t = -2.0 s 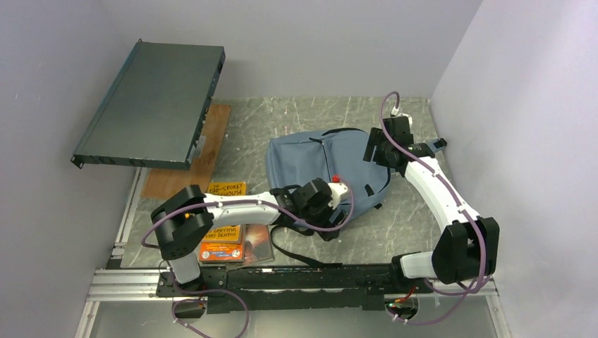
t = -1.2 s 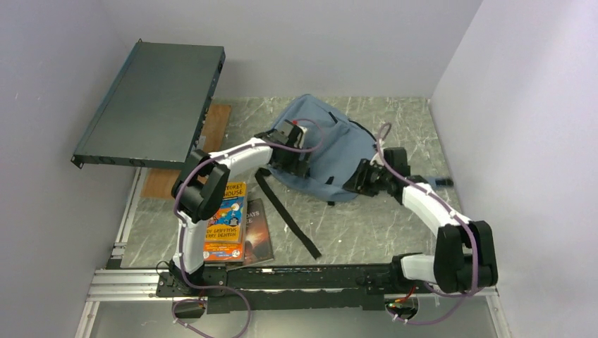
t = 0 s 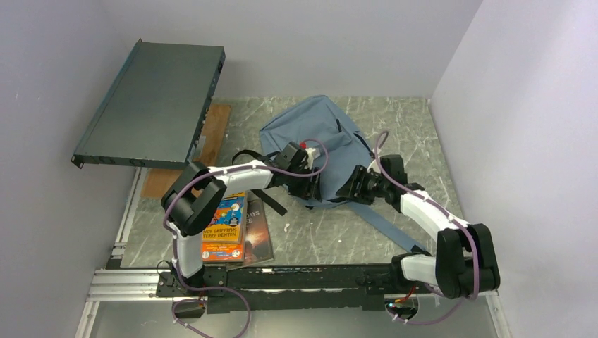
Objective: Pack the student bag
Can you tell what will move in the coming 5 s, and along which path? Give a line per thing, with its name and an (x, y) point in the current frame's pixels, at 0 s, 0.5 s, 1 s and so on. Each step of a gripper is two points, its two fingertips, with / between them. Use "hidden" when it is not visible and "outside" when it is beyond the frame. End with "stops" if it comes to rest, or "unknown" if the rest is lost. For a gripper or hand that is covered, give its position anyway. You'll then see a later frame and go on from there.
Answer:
blue backpack: (317, 152) (314, 148) (312, 148) (312, 148) (312, 148) (313, 149) (315, 150) (315, 151) (317, 153) (326, 152) (330, 154)
robot's left gripper: (307, 197)/(320, 199) (286, 184)/(298, 187) (276, 180)/(295, 185) (271, 174)/(291, 175) (279, 180)/(289, 181) (287, 181)/(287, 181) (270, 172)/(285, 171) (272, 169)/(283, 168) (278, 166)/(278, 166) (291, 151)/(291, 151) (298, 149)/(298, 149)
robot's right gripper: (337, 193)/(346, 197) (354, 164)/(367, 171) (365, 158)/(374, 164) (348, 173)/(364, 179) (339, 183)/(351, 188) (330, 170)/(346, 170) (301, 192)/(305, 192) (300, 203)/(302, 202) (298, 201)/(306, 197) (288, 201)/(294, 197) (298, 183)/(308, 178)

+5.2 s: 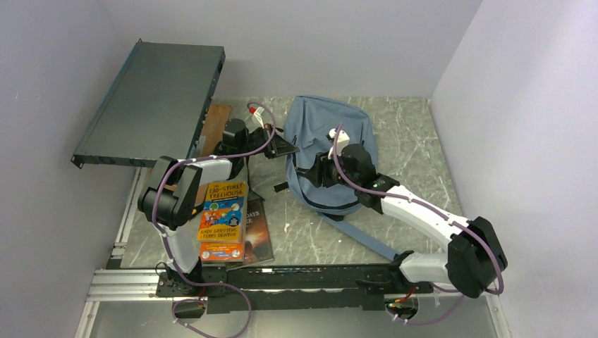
blue backpack: (331, 155) (331, 155) (331, 155) (330, 155) (329, 156) (331, 156) (331, 156) (332, 156) (330, 154) (317, 147) (317, 151)
robot's left gripper: (298, 149)/(298, 149) (299, 149)/(299, 149) (299, 150)/(299, 150) (299, 152)/(299, 152) (291, 144)/(291, 144) (278, 142)/(288, 139) (290, 191)/(305, 186) (298, 185)/(303, 183) (292, 172)/(292, 172) (277, 161)/(277, 161) (272, 161)/(284, 163)
robot's right gripper: (305, 175)/(314, 171) (301, 176)/(309, 172) (294, 179)/(302, 173) (296, 180)/(296, 179) (305, 191)/(305, 190) (317, 198)/(317, 198) (312, 192)/(312, 192) (314, 190)/(314, 190) (322, 191)/(323, 190) (364, 179)/(365, 179) (361, 178)/(361, 178)

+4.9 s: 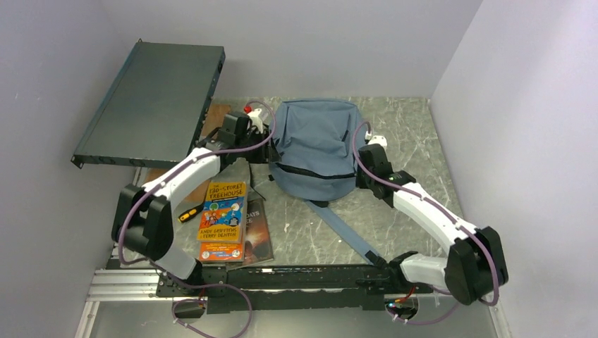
blue backpack: (317, 150) (317, 151) (316, 152) (316, 153) (316, 154) (316, 155) (315, 157) stops
robot's left gripper: (272, 159)/(281, 160) (309, 153)/(324, 172) (328, 162)/(338, 176) (332, 170)/(336, 175) (326, 169)/(326, 169) (329, 158)/(329, 158) (333, 140)/(333, 140) (336, 139)/(336, 139) (319, 133)/(331, 141) (276, 154)/(289, 170) (229, 174)/(247, 198)
robot's right gripper: (362, 177)/(362, 177) (357, 178)/(357, 178) (355, 178)/(355, 178) (355, 178)/(355, 178) (362, 175)/(362, 175) (363, 161)/(364, 162) (329, 181)/(340, 177) (320, 194)/(326, 193) (330, 179)/(348, 179) (348, 193)/(374, 196) (265, 188)/(288, 187)

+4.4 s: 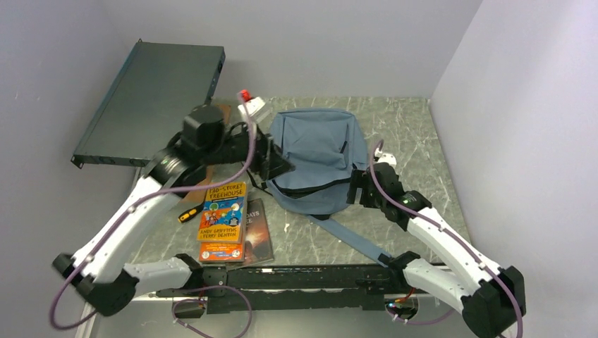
yellow Treehouse book: (223, 213) (223, 213) (223, 213) (225, 211) (228, 207) (231, 203) (277, 189) (305, 184) (306, 180) (294, 160) (286, 139)
robot's left gripper: (282, 151)/(295, 166) (232, 172)/(250, 195) (223, 190)/(240, 212) (223, 193)/(241, 215) (224, 196)/(241, 217) (222, 195)/(241, 214) (233, 180)/(255, 192) (273, 179)/(289, 183) (289, 168)/(291, 169) (279, 155)/(281, 156) (266, 133)/(267, 133)
robot's right gripper: (349, 194)/(375, 196) (277, 187)/(300, 185) (235, 191)/(257, 195) (232, 192)/(249, 196) (236, 191)/(245, 194) (240, 180)/(244, 181) (289, 155)/(292, 156) (321, 158)/(322, 158) (317, 149)/(317, 149) (304, 155)/(306, 159) (292, 172)/(291, 181)

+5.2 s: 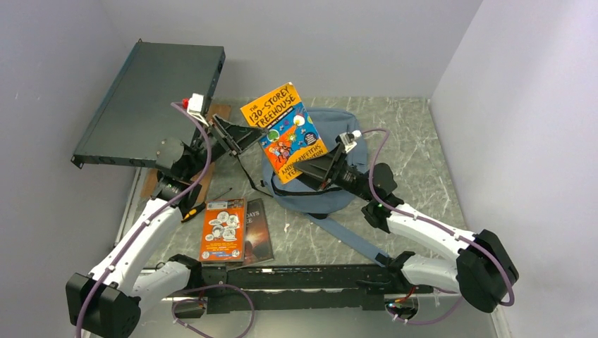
blue backpack: (316, 162) (316, 162) (316, 162) (316, 162) (316, 162) (298, 158) (295, 161) (303, 165) stops
yellow Treehouse book: (285, 133) (343, 130) (407, 141) (399, 158) (360, 187) (348, 179) (338, 178) (325, 170) hidden hidden hidden
robot's left gripper: (266, 129)/(267, 129) (259, 138)/(273, 138) (303, 168)/(320, 187) (313, 184)/(321, 197) (312, 168)/(312, 168) (309, 150)/(309, 150) (314, 132)/(314, 132) (326, 136)/(326, 136) (337, 141)/(337, 141) (335, 148)/(335, 148) (333, 150)/(333, 150)
robot's right gripper: (294, 164)/(291, 170) (317, 157)/(318, 159) (406, 169)/(411, 172) (398, 181)/(404, 183) (362, 210)/(367, 211) (356, 195)/(361, 197) (352, 192)/(356, 193) (324, 183)/(326, 187) (312, 162)/(313, 166) (305, 160)/(307, 165) (305, 166)/(306, 168)

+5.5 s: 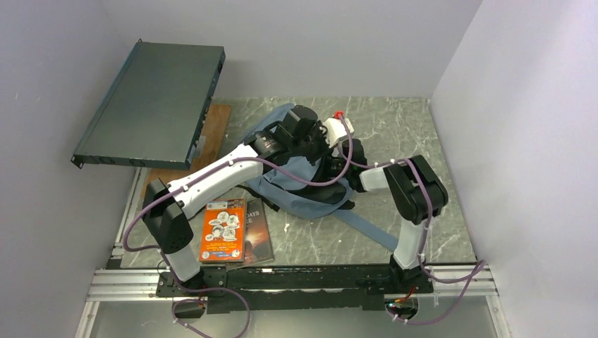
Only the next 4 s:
orange book: (223, 231) (223, 231) (223, 231) (223, 231) (223, 231) (223, 231) (223, 231) (223, 231) (255, 223)
dark brown book: (249, 233) (249, 233) (249, 233) (249, 233) (249, 233) (249, 233) (249, 233) (249, 233) (267, 229)
robot's left gripper: (331, 150)/(331, 150) (332, 154)/(332, 154) (342, 148)/(342, 148) (332, 146)/(339, 153) (294, 153)/(303, 172) (215, 161)/(239, 184) (161, 164)/(193, 180) (172, 164)/(204, 180) (190, 163)/(220, 177)
robot's right gripper: (296, 177)/(297, 179) (298, 165)/(308, 176) (328, 164)/(345, 175) (362, 161)/(387, 168) (321, 160)/(343, 158) (239, 232)/(256, 215) (207, 237)/(218, 224) (194, 239)/(200, 231) (227, 236)/(231, 230)

